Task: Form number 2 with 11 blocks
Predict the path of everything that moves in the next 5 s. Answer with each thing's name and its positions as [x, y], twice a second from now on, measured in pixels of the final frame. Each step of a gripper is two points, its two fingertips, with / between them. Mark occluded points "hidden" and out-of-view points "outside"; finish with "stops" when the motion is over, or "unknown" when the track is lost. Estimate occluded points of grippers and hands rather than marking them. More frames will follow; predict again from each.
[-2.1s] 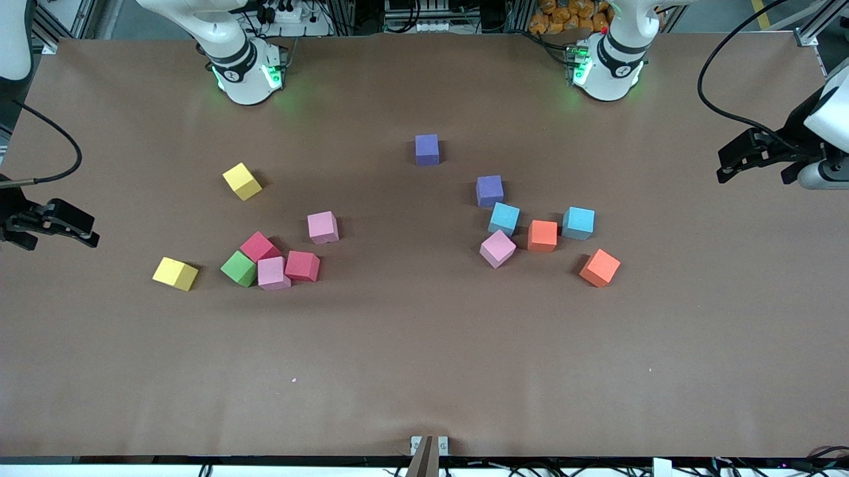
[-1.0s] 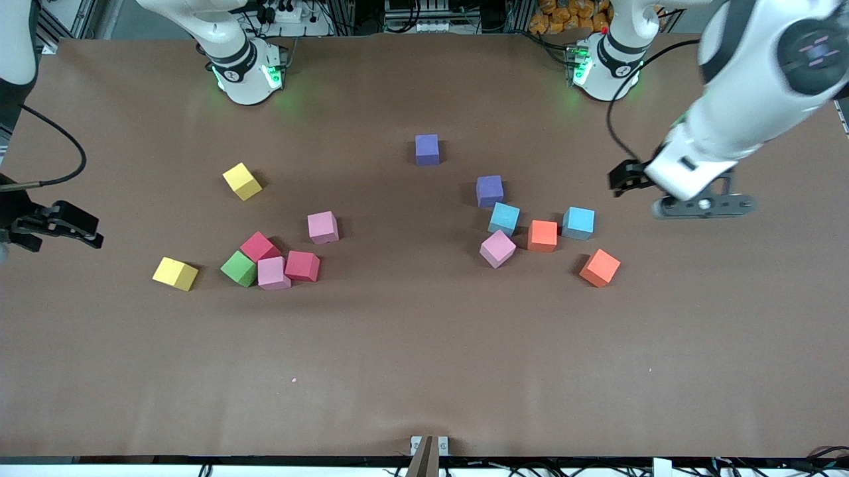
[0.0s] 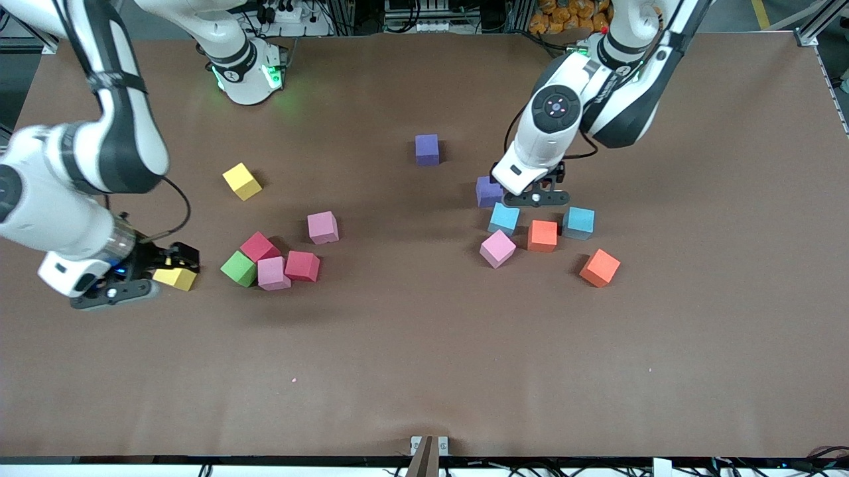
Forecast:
purple cube: [490, 191] hidden hidden hidden hidden hidden hidden [476, 174] [472, 167] [465, 161] [459, 155]
yellow cube: [175, 274] [175, 274] [175, 274] [175, 274] [175, 274] [176, 274] [177, 274] [178, 274] [180, 274] [189, 271] [203, 266]
robot's left gripper: [503, 186]/[541, 184] [473, 180]/[508, 179] [473, 184]/[507, 183] [473, 190]/[506, 186] [474, 191]/[506, 184] [482, 190]/[500, 183] [473, 184]/[487, 172] [466, 175]/[475, 159] [467, 173]/[472, 156] [463, 167]/[463, 150] [457, 162]/[455, 144]
robot's right gripper: [152, 279]/[196, 269] [146, 270]/[185, 258] [140, 269]/[177, 253] [146, 267]/[178, 246] [161, 262]/[185, 235] [160, 280]/[180, 248] [162, 284]/[180, 253] [164, 284]/[182, 253] [174, 282]/[186, 260] [177, 285]/[186, 265] [198, 280]/[205, 258]

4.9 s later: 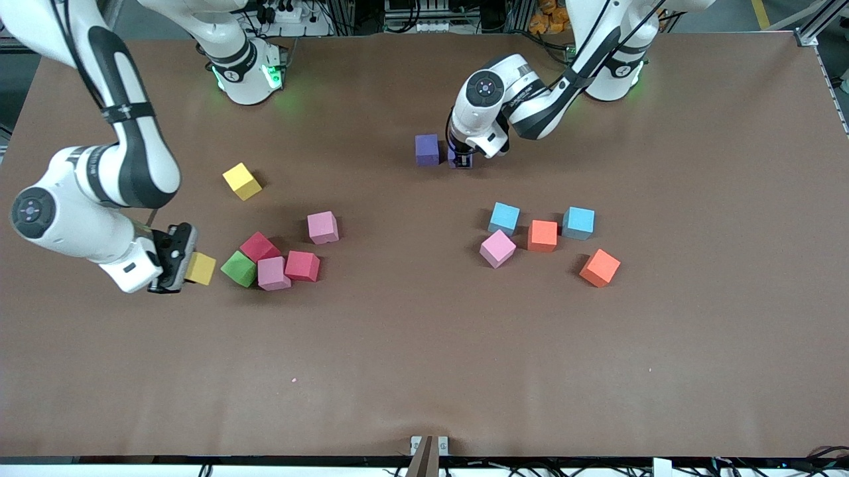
yellow cube: [198, 268] [227, 261] [235, 245] [241, 242] [255, 239] [275, 231] [301, 220] [327, 208] [361, 187] [386, 165] [391, 162]
robot's left gripper: [457, 162]/[456, 145] [456, 161]/[454, 143] [449, 156]/[446, 139] [447, 157]/[444, 139] [446, 157]/[443, 137] [446, 160]/[441, 130] [445, 151]/[443, 121] [464, 175]/[468, 143] [486, 212]/[501, 180] [494, 241]/[519, 215] [493, 231]/[525, 214]
robot's right gripper: [191, 281]/[198, 258] [219, 273]/[224, 251] [229, 259]/[233, 237] [233, 256]/[237, 234] [254, 252]/[256, 230] [261, 249]/[262, 228] [295, 238]/[295, 216] [321, 220]/[321, 199] [357, 196]/[357, 176] [386, 174]/[385, 156] [395, 167]/[395, 149]

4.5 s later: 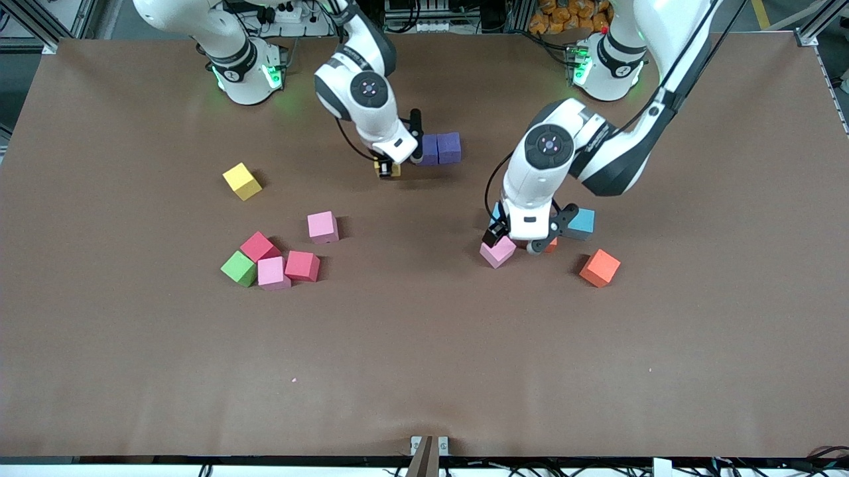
yellow cube: [387, 164] [391, 162] [395, 159] [399, 156] stops
robot's left gripper: [494, 242]/[519, 216] [492, 230]/[525, 214] [486, 214]/[523, 213] [484, 213]/[520, 216] [483, 210]/[517, 216] [487, 212]/[521, 219] [488, 213]/[522, 220] [491, 214]/[519, 220] [494, 216]/[514, 219] [483, 210]/[503, 211] [476, 203]/[496, 203]
robot's right gripper: [387, 173]/[387, 155] [395, 167]/[395, 149] [397, 168]/[397, 151] [399, 165]/[398, 148] [398, 166]/[397, 149] [399, 165]/[398, 148] [401, 163]/[399, 147] [401, 164]/[400, 147] [401, 164]/[400, 147] [403, 164]/[401, 147] [403, 168]/[401, 140]

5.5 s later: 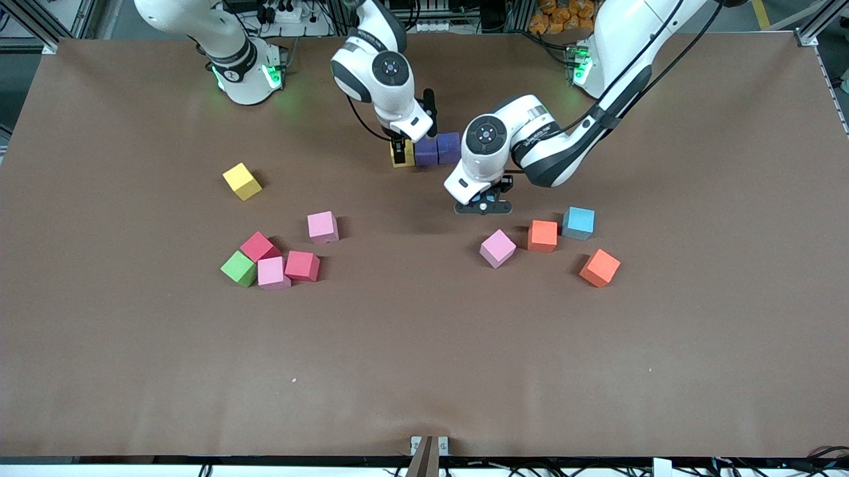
robot's left gripper: [471, 194]/[491, 193] [461, 186]/[482, 184] [453, 177]/[473, 174] [449, 170]/[468, 169] [444, 169]/[463, 167] [441, 168]/[460, 167] [439, 167]/[458, 166] [438, 167]/[461, 165] [433, 171]/[466, 167] [444, 191]/[479, 184] [468, 224]/[504, 214]
robot's right gripper: [399, 159]/[397, 129] [373, 152]/[373, 120] [312, 184]/[323, 149] [244, 219]/[265, 187] [192, 223]/[218, 193] [198, 203]/[222, 177] [214, 196]/[237, 171] [218, 193]/[240, 168] [223, 191]/[246, 168] [229, 195]/[252, 172] [235, 191]/[250, 175]

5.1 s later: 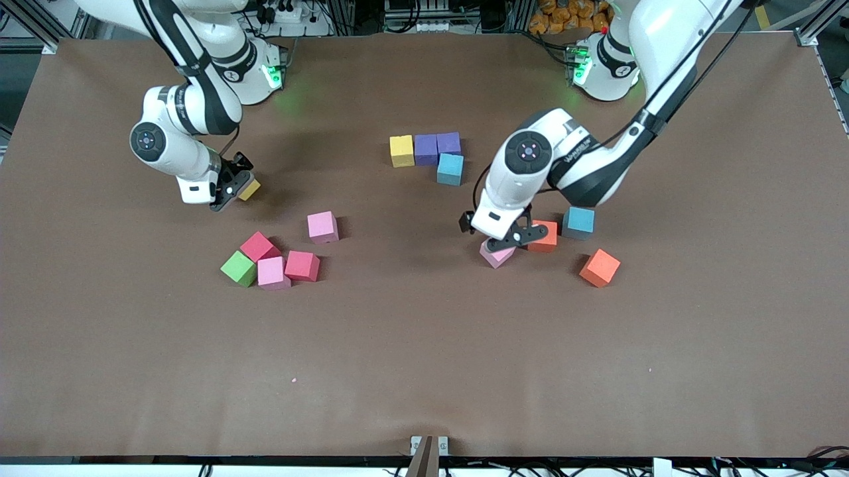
yellow cube: [241, 183] [258, 196] [345, 191] [388, 196] [428, 200] [436, 196] [443, 193] [448, 191] stops
pink cube: [497, 249] [497, 249] [497, 249] [497, 249] [498, 249] [500, 249] [505, 249] [515, 252] [519, 255] stops
robot's left gripper: [471, 230]/[507, 220] [488, 254]/[521, 241] [487, 257]/[517, 239] [488, 257]/[514, 235] [488, 255]/[513, 234] [495, 255]/[513, 239] [497, 255]/[514, 240] [511, 258]/[528, 243] [515, 260]/[531, 245] stops
robot's right gripper: [235, 191]/[249, 177] [249, 203]/[266, 188] [333, 195]/[353, 186] [390, 203]/[411, 200] [418, 204]/[439, 204] [430, 195]/[450, 195] [431, 198]/[451, 198] [437, 192]/[457, 192] [439, 192]/[458, 191] [438, 192]/[459, 192] [433, 192]/[466, 192]

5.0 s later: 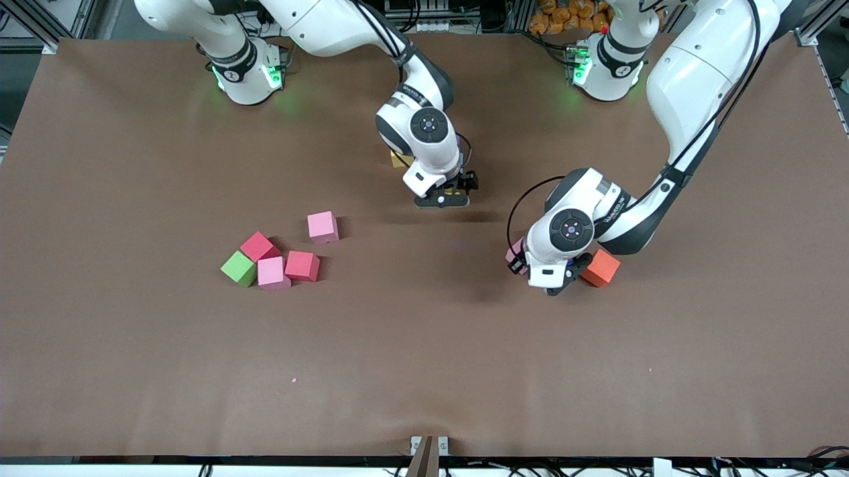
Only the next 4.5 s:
pink cube: [521, 256] [514, 254] [484, 237] [450, 215] [431, 204] [413, 192] [409, 186] [411, 182] [414, 184] [418, 189]
robot's left gripper: [517, 263]/[534, 247] [511, 263]/[526, 246] [484, 250]/[495, 230] [450, 225]/[457, 204] [430, 214]/[431, 192] [413, 202]/[413, 181] [409, 195]/[408, 176] [409, 186]/[409, 168] [415, 191]/[415, 173] [418, 195]/[418, 177]
robot's right gripper: [433, 192]/[466, 192] [428, 192]/[464, 189] [349, 213]/[388, 207] [259, 239]/[299, 229] [256, 247]/[292, 235] [264, 244]/[299, 232] [266, 239]/[300, 227] [255, 249]/[289, 235] [251, 256]/[284, 241] [280, 243]/[313, 230]

